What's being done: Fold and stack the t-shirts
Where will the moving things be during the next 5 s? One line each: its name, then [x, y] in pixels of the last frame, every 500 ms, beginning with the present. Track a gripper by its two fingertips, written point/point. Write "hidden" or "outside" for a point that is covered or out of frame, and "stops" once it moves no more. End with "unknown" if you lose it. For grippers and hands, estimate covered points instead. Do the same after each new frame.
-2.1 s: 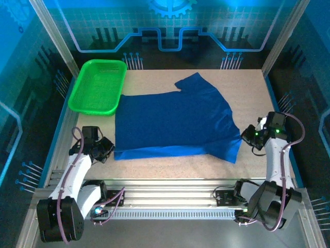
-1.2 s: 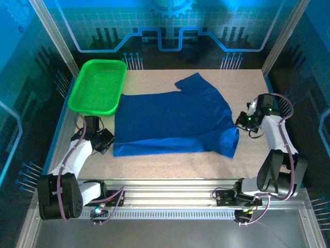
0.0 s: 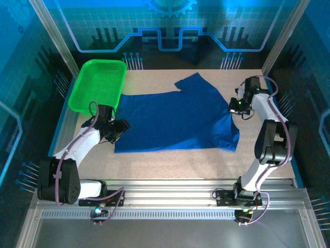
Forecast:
blue t-shirt: [179, 119] [179, 119] [179, 119] [179, 119] [180, 121] [180, 122] [181, 123] [183, 124] [185, 125] stops
robot's left gripper: [119, 136]/[128, 128] [128, 138]/[138, 129] [130, 142]/[139, 134] [127, 144]/[135, 135] [126, 144]/[134, 135] [133, 126]/[143, 118] [141, 118]/[152, 112] [143, 119]/[153, 114] [131, 132]/[142, 126] [141, 123]/[152, 116] [160, 117]/[171, 113]
robot's right gripper: [230, 111]/[230, 111] [227, 111]/[237, 114] [229, 139]/[238, 144] [236, 145]/[236, 145] [243, 157]/[243, 157] [244, 140]/[252, 150] [219, 124]/[230, 131] [211, 127]/[221, 134] [216, 132]/[227, 140] [220, 121]/[232, 129] [222, 124]/[229, 130]

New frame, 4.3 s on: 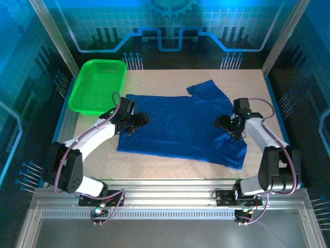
robot's left gripper: [136, 127]/[147, 121] [151, 118]/[162, 113] [162, 119]/[173, 115] [158, 127]/[168, 123] [156, 128]/[166, 124] [164, 121]/[174, 118] [179, 121]/[189, 118] [182, 121]/[191, 118] [195, 122]/[205, 119] [205, 126]/[215, 125] [218, 137]/[227, 140]
robot's right gripper: [217, 126]/[229, 133] [225, 123]/[235, 131] [212, 130]/[215, 132] [216, 144]/[218, 146] [218, 144]/[222, 147] [221, 128]/[228, 132] [223, 134]/[228, 137] [229, 138]/[229, 138] [233, 154]/[233, 154] [236, 155]/[240, 158] [240, 151]/[247, 160]

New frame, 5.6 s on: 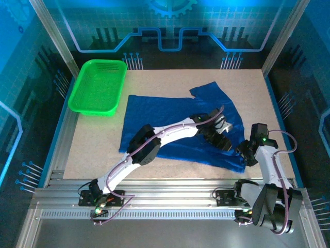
robot's left gripper: [220, 145]/[228, 149] [223, 151]/[226, 152] [223, 148]/[224, 148] [223, 138]/[223, 138] [217, 130]/[217, 130] [215, 131]/[215, 131] [204, 129]/[212, 131] [207, 128]/[214, 128] [211, 132]/[217, 132] [214, 135]/[217, 134] [218, 135]/[218, 135]
robot's right gripper: [239, 151]/[246, 160] [238, 153]/[245, 161] [238, 153]/[245, 161] [239, 150]/[247, 159] [240, 145]/[247, 154] [238, 137]/[245, 146] [234, 130]/[238, 136] [236, 131]/[236, 131] [241, 129]/[242, 129] stops

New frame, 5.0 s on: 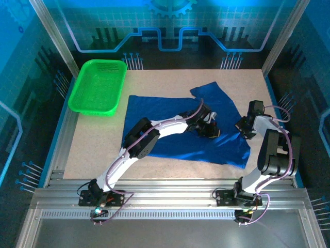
robot's left gripper: [218, 135]/[218, 135] [211, 128]/[212, 128] [218, 132]/[224, 132] [221, 135]/[222, 135] [213, 131]/[213, 131] [208, 127]/[216, 126] [177, 121]/[187, 119] [148, 138]/[157, 134] [146, 138]/[156, 135] [168, 128]/[178, 125] [166, 134]/[176, 131]
robot's right gripper: [241, 131]/[241, 131] [241, 131]/[241, 131] [241, 132]/[241, 132] [241, 132]/[241, 132] [241, 132]/[241, 132] [242, 130]/[242, 130] [233, 131]/[235, 133] [238, 156]/[241, 159] [241, 151]/[247, 157] [201, 126]/[210, 126] [206, 134]/[213, 132]

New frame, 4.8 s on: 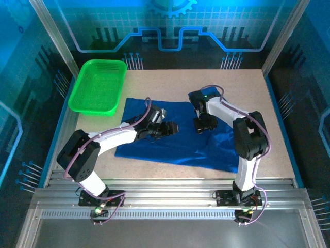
robot's left gripper: [167, 133]/[176, 130] [166, 134]/[176, 131] [176, 133]/[185, 131] [201, 129]/[209, 127] [218, 148]/[227, 150] [215, 161]/[222, 165] [206, 159]/[213, 161] [211, 149]/[218, 152] [212, 155]/[217, 159] [211, 158]/[216, 162] [209, 155]/[215, 159]
robot's right gripper: [201, 132]/[209, 129] [216, 140]/[217, 139] [223, 147]/[224, 147] [224, 159]/[227, 160] [235, 149]/[243, 156] stops

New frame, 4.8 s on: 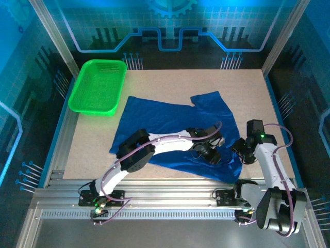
robot's left gripper: [210, 157]/[215, 161] [208, 154]/[215, 158] [209, 150]/[216, 154] [208, 152]/[214, 156] [211, 156]/[211, 156] [210, 147]/[210, 147] [204, 140]/[204, 141] [193, 140]/[193, 140] [194, 138]/[194, 138] [192, 139]/[193, 139] [177, 136]/[189, 137]
robot's right gripper: [234, 150]/[242, 157] [234, 150]/[242, 157] [234, 150]/[242, 157] [234, 150]/[242, 157] [234, 150]/[242, 157] [233, 150]/[241, 157] [232, 148]/[241, 155] [229, 143]/[237, 150] [224, 140]/[231, 145] [220, 137]/[224, 141] [223, 133]/[223, 133]

